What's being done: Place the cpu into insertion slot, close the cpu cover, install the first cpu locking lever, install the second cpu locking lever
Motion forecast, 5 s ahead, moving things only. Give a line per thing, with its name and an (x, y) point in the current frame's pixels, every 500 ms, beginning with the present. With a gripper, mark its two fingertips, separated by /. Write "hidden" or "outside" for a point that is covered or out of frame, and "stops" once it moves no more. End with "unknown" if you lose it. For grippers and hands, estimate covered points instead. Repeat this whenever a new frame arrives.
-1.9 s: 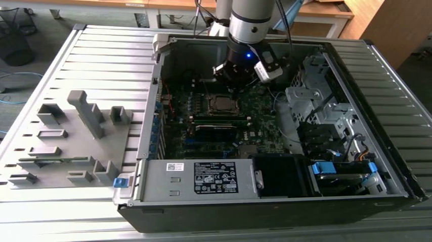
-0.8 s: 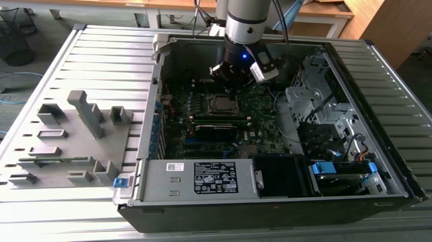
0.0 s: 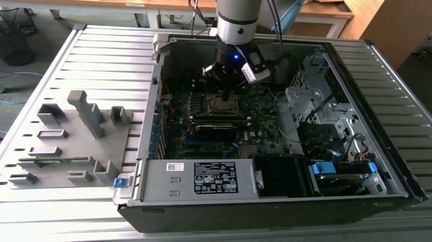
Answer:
gripper: (226, 100)/(225, 100) (222, 101)/(222, 101) (219, 101)/(218, 101) (217, 101)/(216, 101) (216, 101)/(216, 101) (216, 102)/(216, 102) stops

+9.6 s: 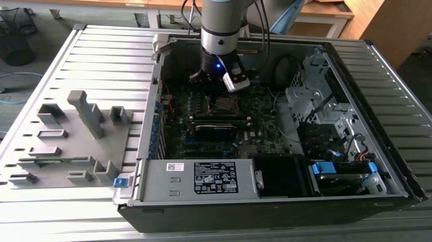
gripper: (214, 106)/(214, 106) (214, 106)/(214, 106) (214, 105)/(214, 105) (214, 104)/(214, 104) (214, 103)/(214, 103) (215, 100)/(214, 100) (215, 97)/(215, 97) (215, 97)/(215, 97) (216, 97)/(216, 97) (219, 97)/(219, 97) (222, 97)/(222, 97)

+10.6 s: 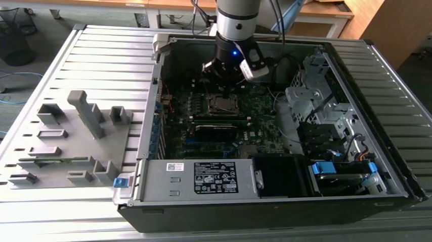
gripper: (227, 98)/(226, 98) (227, 97)/(226, 97) (226, 97)/(226, 97) (225, 98)/(225, 98) (223, 98)/(222, 98) (221, 98)/(221, 98) stops

